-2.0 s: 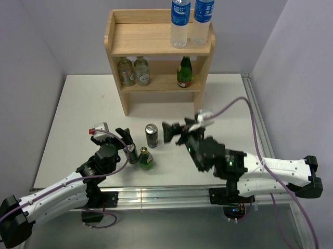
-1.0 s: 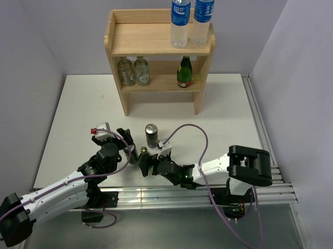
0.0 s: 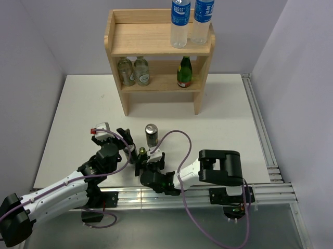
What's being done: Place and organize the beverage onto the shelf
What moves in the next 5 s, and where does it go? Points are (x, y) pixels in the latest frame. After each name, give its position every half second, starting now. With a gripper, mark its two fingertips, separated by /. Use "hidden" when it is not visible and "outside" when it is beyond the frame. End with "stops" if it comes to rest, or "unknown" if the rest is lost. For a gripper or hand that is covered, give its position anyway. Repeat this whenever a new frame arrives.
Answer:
green glass bottle with yellow label: (144, 159) (148, 157) (156, 159) (168, 142) (169, 102) (167, 81) (167, 76) (166, 72) (165, 71) (169, 71) (172, 71)
green glass bottle with red label: (185, 72) (185, 72) (185, 72) (185, 72) (185, 72) (185, 72) (185, 72) (185, 72) (186, 72) (190, 72) (192, 72)
robot's right gripper: (135, 161)/(152, 156) (138, 157)/(152, 154) (148, 164)/(163, 161) (157, 148)/(174, 147) (163, 108)/(179, 105) (162, 91)/(178, 89) (162, 85)/(177, 84) (159, 80)/(175, 80) (158, 76)/(173, 76) (166, 72)/(180, 74) (167, 71)/(181, 74)

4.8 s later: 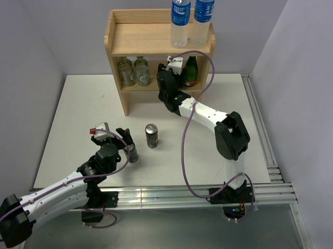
robot's left gripper: (111, 133)/(127, 129) (111, 133)/(127, 129) (111, 133)/(127, 129) (111, 133)/(127, 129) (111, 133)/(127, 128) (112, 134)/(129, 130) (125, 138)/(142, 136) (125, 142)/(143, 138) (123, 147)/(142, 144) (129, 156)/(147, 155) (133, 154)/(150, 153)
robot's right gripper: (167, 71)/(181, 74) (167, 71)/(183, 74) (166, 72)/(183, 76) (163, 77)/(181, 80) (164, 90)/(182, 93) (165, 117)/(185, 120) (171, 153)/(190, 154) (182, 157)/(201, 158) (182, 161)/(201, 162) (185, 162)/(203, 163) (185, 164)/(203, 165)

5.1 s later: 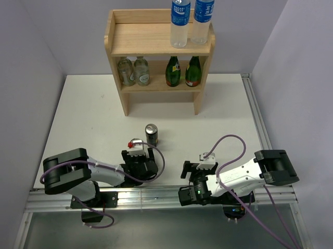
black and yellow can: (137, 150) (136, 148) (135, 142) (130, 95) (125, 55) (122, 28) stops
robot's left gripper: (134, 153)/(150, 152) (131, 149)/(146, 148) (131, 144)/(142, 143) (130, 101)/(143, 99) (116, 43)/(132, 41) (114, 37)/(128, 36) (115, 34)/(131, 33) (117, 37)/(139, 35) (108, 45)/(131, 44) (116, 108)/(138, 108) (134, 148)/(152, 150)
robot's right gripper: (185, 164)/(203, 165) (181, 165)/(199, 166) (180, 165)/(198, 166) (179, 166)/(197, 167) (179, 168)/(197, 168) (179, 169)/(197, 169) (180, 170)/(198, 169) (180, 173)/(198, 170) (178, 175)/(197, 171) (183, 174)/(202, 170) (186, 174)/(204, 170)

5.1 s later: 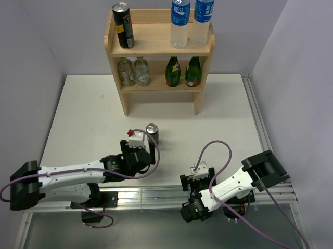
black and yellow can: (152, 136) (152, 135) (151, 129) (149, 122) hidden (148, 31) (143, 26) (140, 23) stops
robot's left gripper: (135, 149)/(153, 151) (140, 142)/(157, 143) (148, 132)/(160, 132) (145, 119)/(156, 120) (134, 36)/(150, 34) (141, 35)/(156, 36) (135, 31)/(150, 31) (134, 28)/(149, 26) (135, 36)/(155, 35) (135, 41)/(156, 40) (132, 58)/(154, 56)
robot's right gripper: (186, 174)/(204, 170) (185, 177)/(204, 172) (188, 177)/(206, 172) (188, 177)/(206, 172) (187, 178)/(205, 172) (188, 179)/(205, 173) (188, 179)/(206, 173) (188, 179)/(206, 173) (189, 179)/(206, 173) (189, 180)/(207, 173) (188, 185)/(205, 177)

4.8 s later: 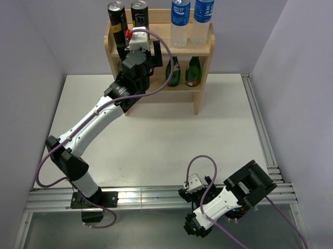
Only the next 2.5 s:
robot's left gripper: (133, 52)/(155, 50) (133, 107)/(153, 108) (139, 130)/(159, 134) (104, 110)/(123, 108) stops
robot's right gripper: (188, 184)/(205, 176) (179, 183)/(197, 174) (204, 132)/(218, 126) (198, 127)/(220, 119) (203, 126)/(223, 119) (207, 123)/(228, 113)

